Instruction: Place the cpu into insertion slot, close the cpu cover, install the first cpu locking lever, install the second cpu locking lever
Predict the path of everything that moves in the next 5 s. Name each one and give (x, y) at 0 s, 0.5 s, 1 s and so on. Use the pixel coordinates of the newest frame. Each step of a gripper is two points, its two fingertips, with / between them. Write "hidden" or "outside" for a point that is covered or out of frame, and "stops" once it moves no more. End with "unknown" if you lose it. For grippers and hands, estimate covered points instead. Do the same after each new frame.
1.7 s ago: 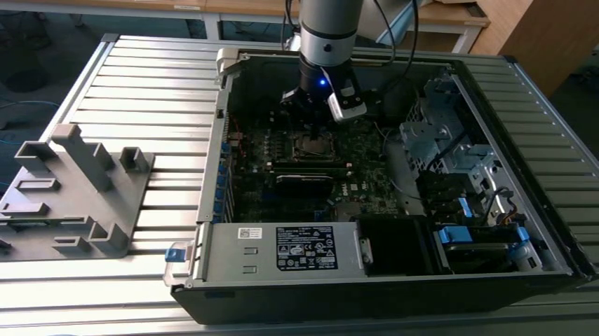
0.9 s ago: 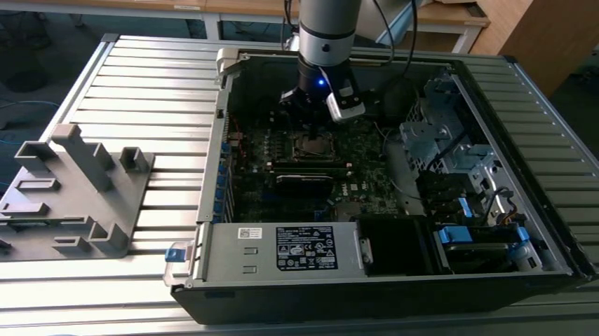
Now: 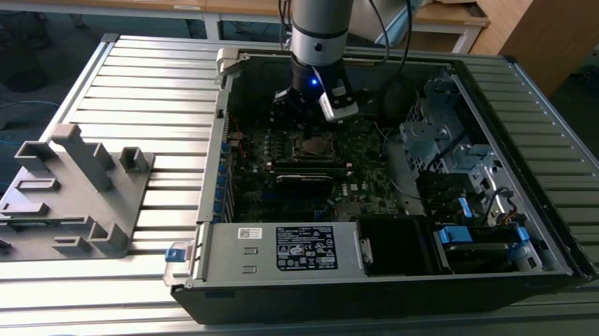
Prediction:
gripper: (307, 138)/(307, 138) (308, 137)/(307, 137) (308, 135)/(308, 135) (305, 135)/(304, 135) (298, 135)/(298, 135) stops

